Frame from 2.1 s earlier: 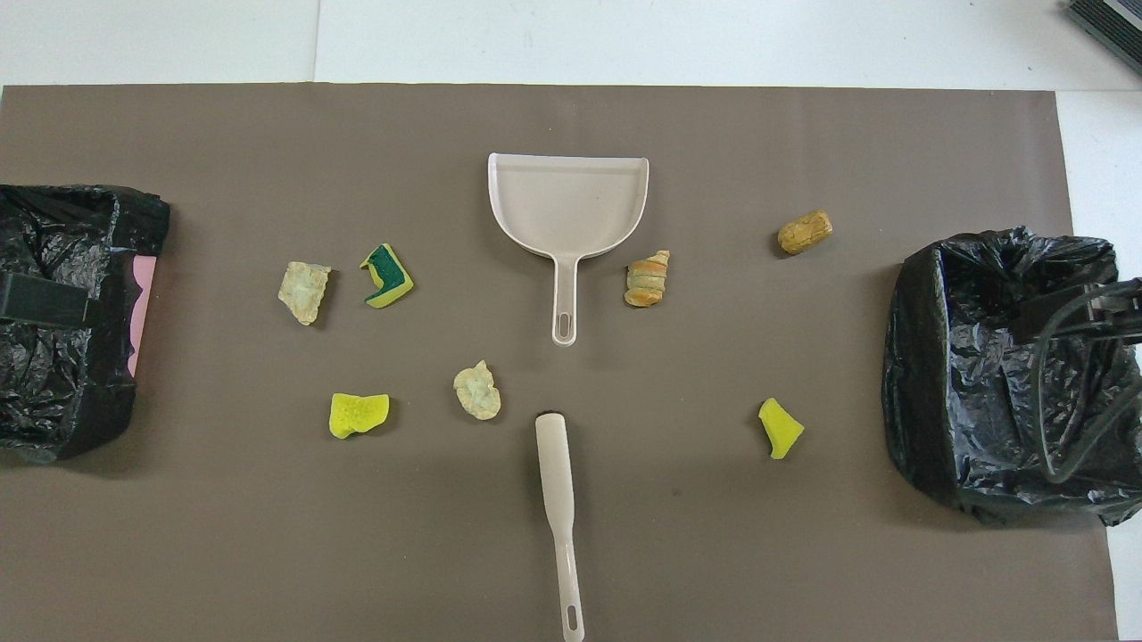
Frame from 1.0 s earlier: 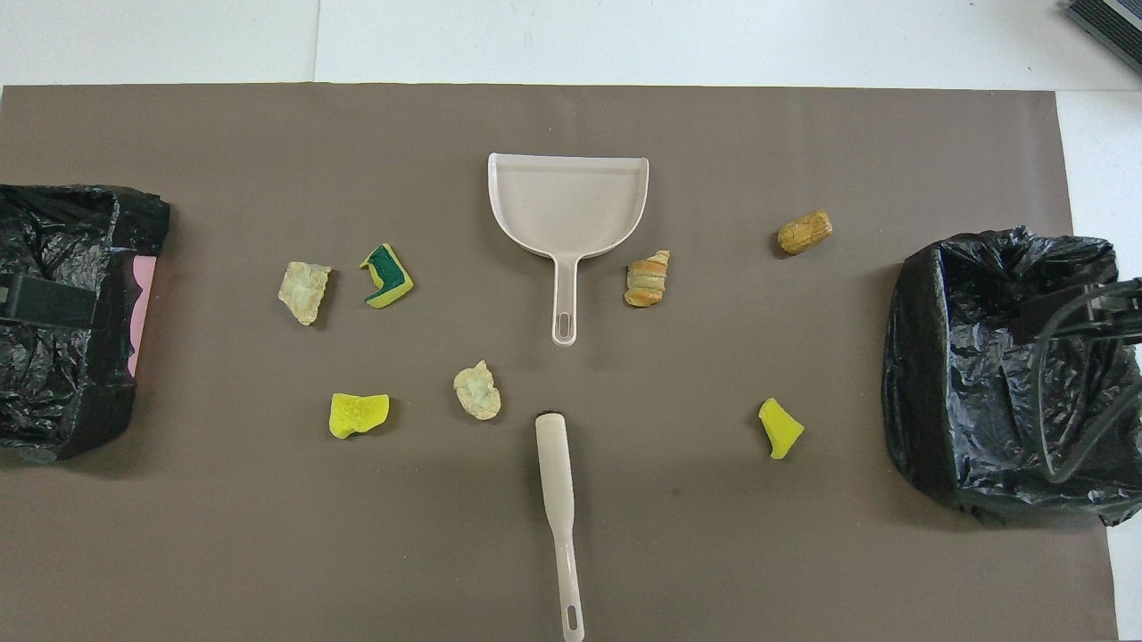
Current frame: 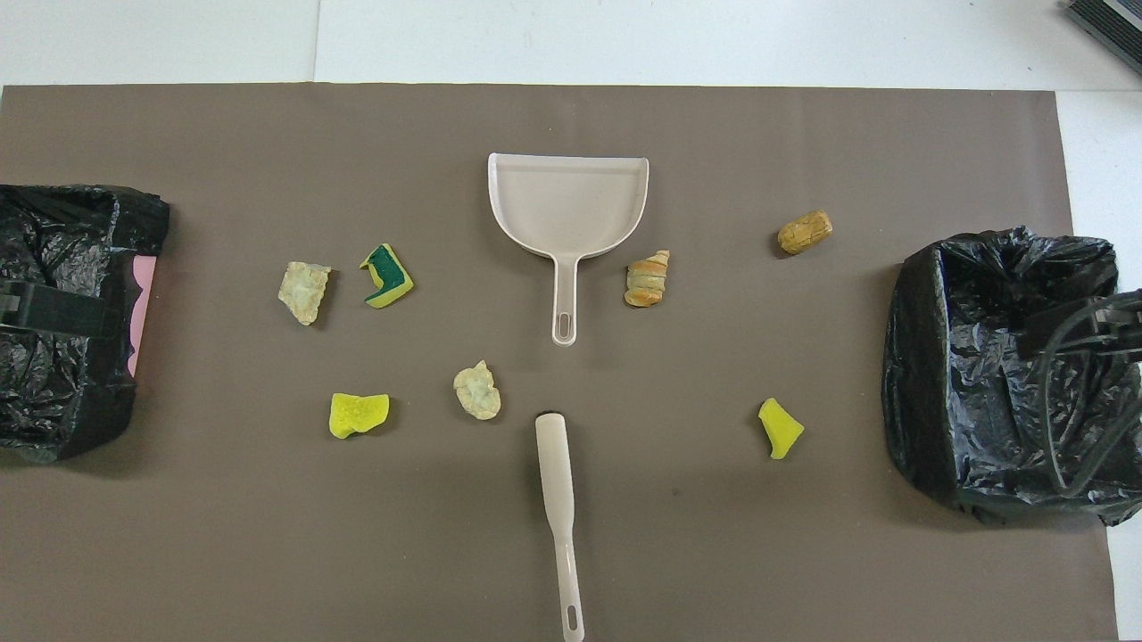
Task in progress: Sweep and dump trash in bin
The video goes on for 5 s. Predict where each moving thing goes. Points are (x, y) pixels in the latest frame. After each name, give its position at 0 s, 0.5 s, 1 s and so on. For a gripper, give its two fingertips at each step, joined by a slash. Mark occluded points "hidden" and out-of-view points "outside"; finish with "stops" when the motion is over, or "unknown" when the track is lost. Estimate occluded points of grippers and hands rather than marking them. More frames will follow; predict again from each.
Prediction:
beige hand brush: (560, 517) (560, 517) (560, 517) (560, 517) (560, 517) (560, 517) (559, 513) (554, 502) (522, 473) (427, 393) (334, 345)
pale rounded bread lump: (476, 391) (476, 391) (476, 391) (476, 391) (476, 391) (476, 391) (476, 391) (476, 391) (470, 389) (398, 365) (378, 355)
robot's left gripper: (117, 333)/(5, 321) (253, 404)/(149, 394) (441, 494)/(353, 488) (556, 551)/(480, 551) (594, 584)/(526, 578) (590, 586)/(533, 580) (563, 569)/(544, 567) (544, 547)/(526, 545) (482, 483)/(463, 483) (391, 422)/(372, 422) (288, 378)/(267, 379)
robot's right gripper: (1138, 354)/(1035, 352) (1098, 324)/(997, 328) (963, 254)/(875, 257) (834, 234)/(756, 228) (713, 242)/(645, 227) (647, 262)/(581, 243) (614, 279)/(550, 263) (597, 286)/(543, 275) (582, 279)/(560, 277) (582, 289)/(556, 287) (584, 297)/(562, 299)

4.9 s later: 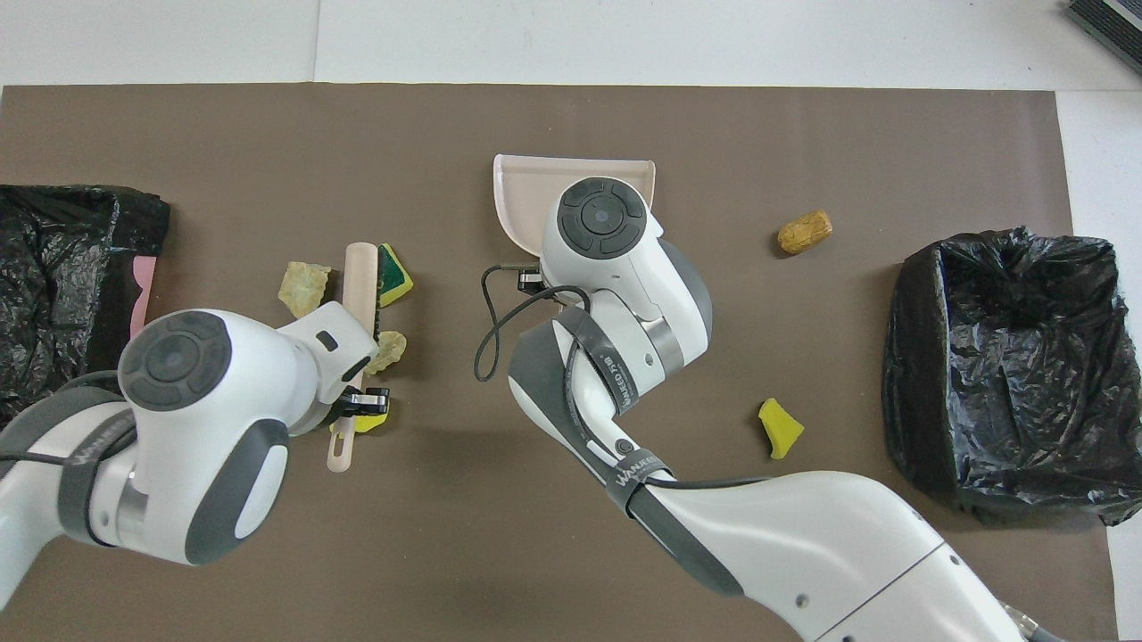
beige dustpan: (571, 223) (562, 218) (589, 245) (596, 297) (594, 321) (584, 357) (580, 373) stops
beige hand brush: (353, 350) (242, 322) (244, 343) (275, 364) (307, 378) (372, 387) (449, 405) (472, 413) (419, 429) (376, 455) (362, 470)
pale bread chunk with striped crust: (305, 291) (305, 291) (305, 291) (324, 296) (359, 310) (425, 319) (499, 337) (524, 337) (566, 344) (569, 346) (568, 353)
green and yellow sponge piece: (385, 275) (385, 275) (385, 275) (385, 275) (392, 274) (429, 272) (457, 271) stops
yellow sponge piece: (359, 414) (359, 414) (359, 414) (359, 414) (362, 414) (382, 418) hidden hidden hidden (405, 423) (418, 412)
pale rounded bread lump: (378, 355) (378, 355) (378, 355) (378, 355) (386, 357) (430, 369) (495, 388) (524, 401) (553, 410) (552, 414) (555, 421)
robot's left gripper: (302, 381)/(282, 382) (239, 379)/(219, 380) (248, 399)/(229, 400) (284, 422)/(264, 421) (329, 438)/(310, 435) (370, 440)/(352, 438) (442, 456)/(424, 451) (515, 472)/(497, 468) (432, 483)/(412, 483) (373, 535)/(352, 542) (425, 491)/(407, 499)
robot's right gripper: (582, 297)/(561, 298) (615, 291)/(593, 299) (679, 299)/(664, 317) (693, 310)/(686, 333) (693, 354)/(689, 376) (670, 363)/(668, 385) (666, 364)/(665, 386) (668, 364)/(666, 386) (672, 360)/(671, 383) stops

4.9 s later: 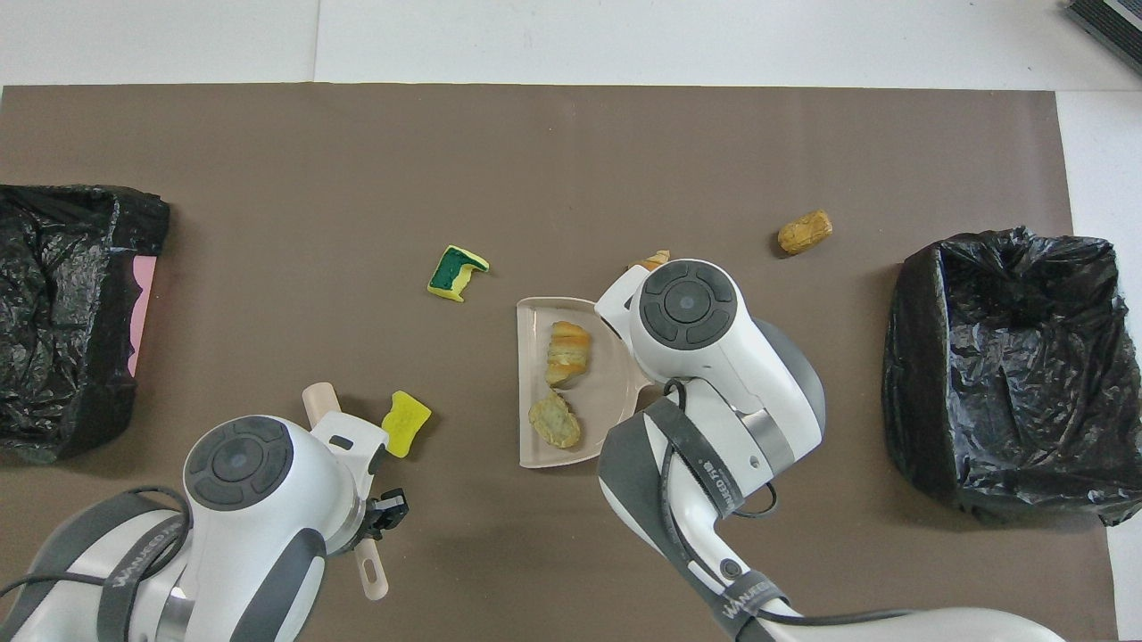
beige hand brush: (343, 483) (452, 405) (511, 417) (511, 406) (428, 318) (379, 284) (386, 308) (429, 363) (490, 391) (494, 389) (481, 382)
pale bread chunk with striped crust: (567, 353) (569, 355) (571, 355) (597, 362) (604, 362) stops
green and yellow sponge piece: (457, 271) (457, 271) (457, 271) (457, 271) (457, 271) (457, 271) (466, 289) (499, 334) (548, 344) (551, 343) (536, 339)
yellow sponge piece: (405, 423) (476, 362) (532, 360) (553, 360) (557, 355) (558, 353) stops
robot's left gripper: (407, 502)/(389, 510) (483, 447)/(466, 454) (553, 470)/(534, 471) (503, 446)/(484, 444) (410, 360)/(392, 354) (353, 326)/(339, 314) (355, 347)/(343, 334) (399, 409)/(386, 396) (476, 441)/(459, 433) (488, 431)/(469, 429) (491, 430)/(471, 432)

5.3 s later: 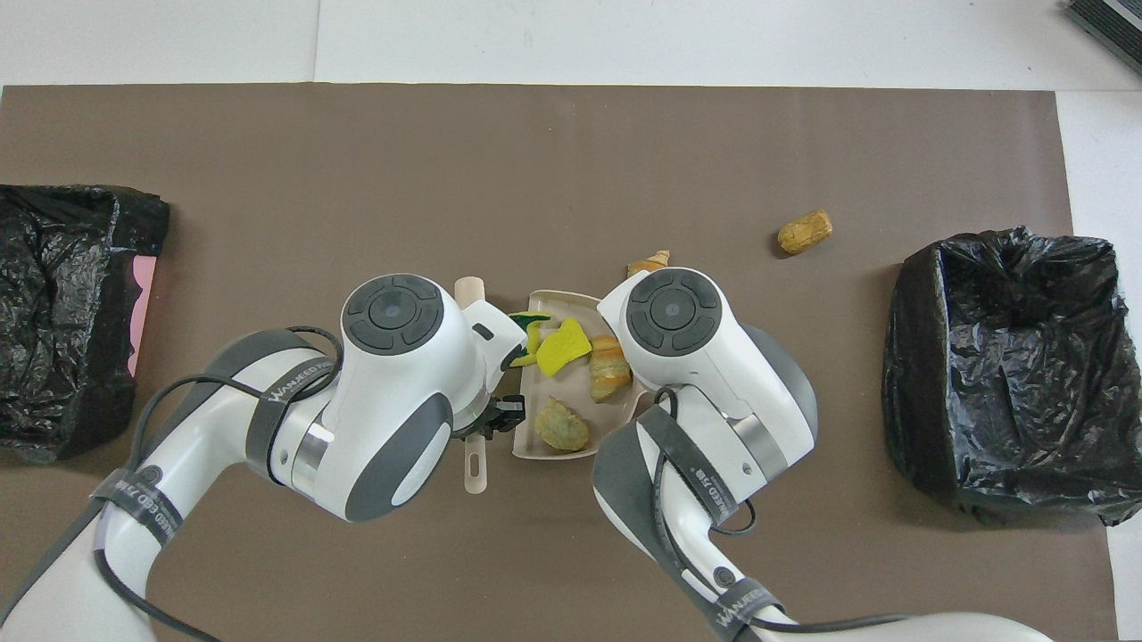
beige dustpan: (585, 376) (590, 366) (578, 358) (572, 352) (572, 350) (575, 347) (593, 337) (631, 315) (707, 294) (908, 306) (1055, 358)
beige hand brush: (473, 378) (469, 371) (487, 384) (501, 389) (495, 381) (476, 368) (464, 367) (457, 415) (484, 485) (521, 559) (521, 560)
pale bread chunk with striped crust: (608, 366) (612, 356) (599, 351) (591, 346) (591, 343) (596, 339) (614, 328) (653, 305) (724, 287) (916, 297) (1063, 343)
green and yellow sponge piece: (526, 337) (532, 332) (537, 329) (544, 323) (538, 316) (527, 311) (541, 303) (576, 283) (644, 261) (833, 277) (973, 334)
yellow sponge piece: (562, 346) (568, 336) (562, 332) (560, 328) (558, 322) (557, 318) (574, 308) (612, 285) (684, 266) (876, 279) (1019, 331)
pale rounded bread lump: (560, 424) (564, 413) (551, 408) (545, 403) (547, 400) (550, 397) (570, 388) (612, 369) (684, 348) (891, 360) (1048, 415)
robot's left gripper: (486, 429)/(467, 430) (471, 427)/(453, 429) (487, 440)/(468, 439) (511, 435)/(492, 433) (490, 429)/(471, 428) (484, 420)/(465, 419) (469, 415)/(449, 415) (474, 487)/(454, 489) (528, 601)/(509, 602) (536, 617)/(517, 619) (543, 620)/(509, 621)
robot's right gripper: (677, 369)/(675, 391) (678, 356)/(676, 378) (659, 357)/(655, 378) (660, 354)/(656, 375) (663, 352)/(660, 373) (668, 349)/(665, 370) (682, 338)/(680, 359) (748, 305)/(747, 328) (863, 278)/(862, 301) (1023, 292)/(1027, 316) outside

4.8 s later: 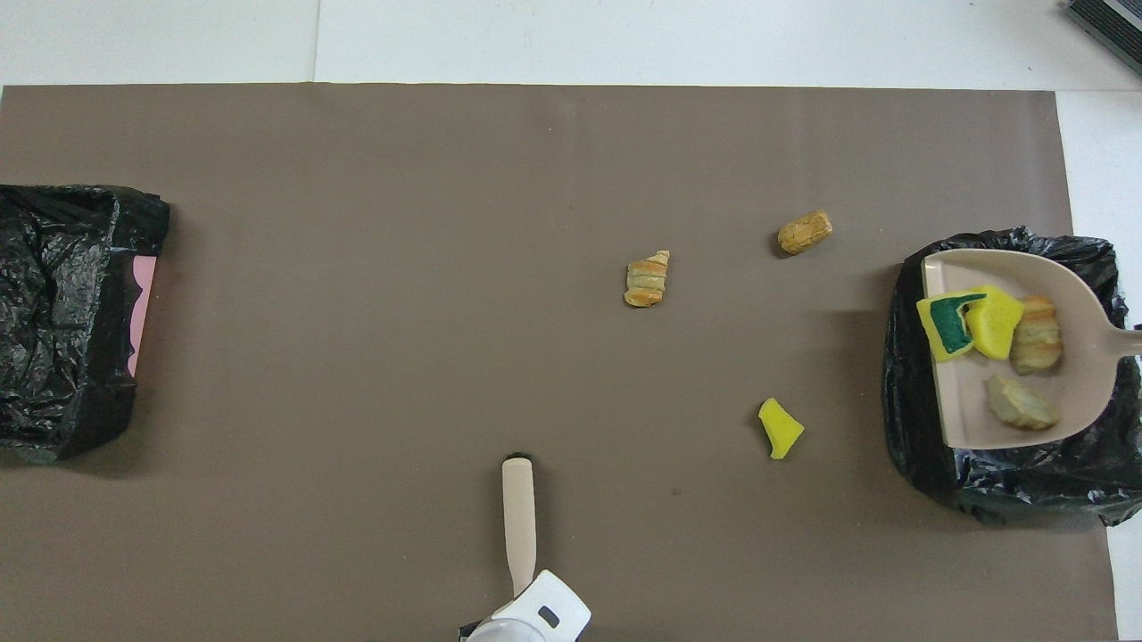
beige dustpan: (1031, 348) (1097, 377) (1106, 385) (1129, 406) (1123, 391) (1048, 358) (827, 307) (695, 278) (599, 266) (552, 269) (526, 271)
pale bread chunk with striped crust: (1037, 333) (1111, 361) (1120, 365) (1042, 361) (1044, 360) (1044, 360) hidden hidden (1044, 360) stops
green and yellow sponge piece: (949, 325) (1014, 352) (1015, 362) (978, 367) (978, 367) (978, 367) hidden hidden (978, 367) stops
yellow sponge piece: (994, 321) (1062, 350) (1063, 355) (1008, 364) (1008, 366) (1008, 366) hidden hidden (1008, 366) stops
pale rounded bread lump: (1021, 403) (1096, 436) (1101, 439) (1045, 458) (1046, 453) (1046, 453) hidden (1046, 453) stops
robot's left gripper: (536, 619)/(517, 620) (558, 609)/(490, 606) (503, 473)/(428, 470) (377, 319)/(290, 314) (189, 286)/(84, 273) (157, 271)/(50, 259) (145, 270)/(37, 259) (111, 266)/(2, 260) (116, 267)/(7, 260) (118, 273)/(10, 266) (128, 274)/(20, 266)
robot's right gripper: outside outside outside outside outside outside (942, 335)/(933, 357) (775, 335)/(758, 351) (636, 345)/(615, 352) (541, 350)/(519, 351) (571, 323)/(516, 322)

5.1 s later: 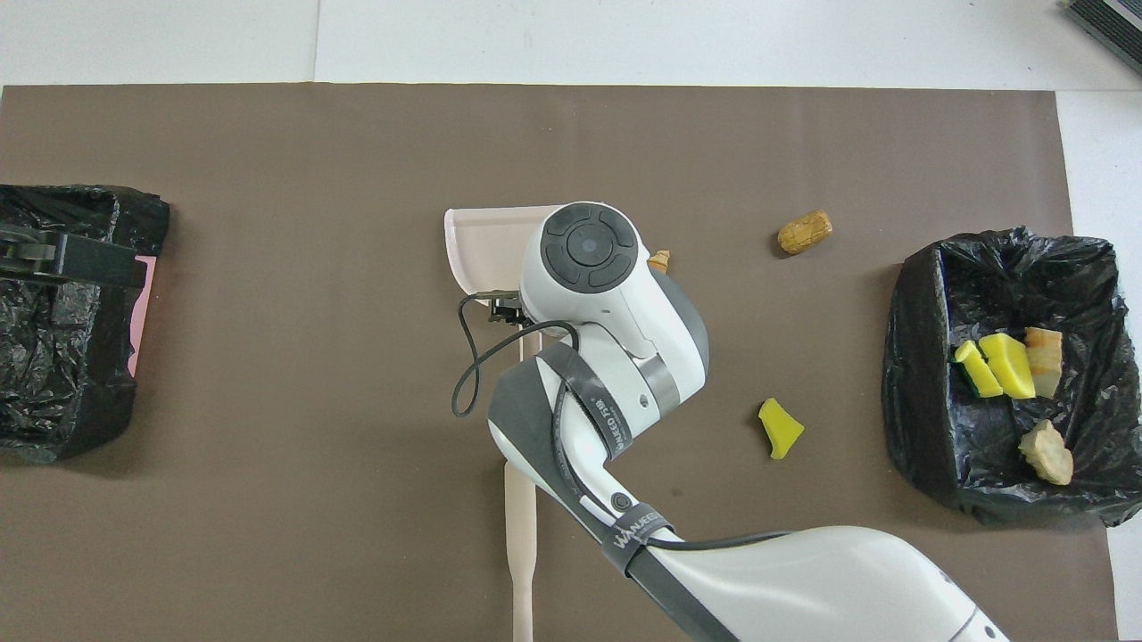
beige hand brush: (521, 560) (521, 560) (521, 560) (521, 560) (521, 560) (521, 560) (521, 560) (521, 560) (526, 556) (535, 549) (546, 535)
robot's left gripper: (139, 275)/(31, 266) (277, 268)/(183, 258) (435, 312)/(355, 304) (511, 328)/(441, 324) (555, 340)/(487, 337) (560, 356)/(506, 353) (535, 360)/(513, 358) (505, 347)/(483, 341) (439, 329)/(421, 314) (413, 329)/(403, 309) (410, 335)/(403, 313)
robot's right gripper: (589, 318)/(521, 316) (697, 291)/(622, 296) (699, 340)/(624, 348) (681, 442)/(607, 452) (633, 516)/(560, 521) (583, 575)/(512, 577) (570, 599)/(502, 602) (557, 597)/(512, 600) (536, 591)/(518, 593) (551, 577)/(533, 577) (613, 538)/(594, 534)

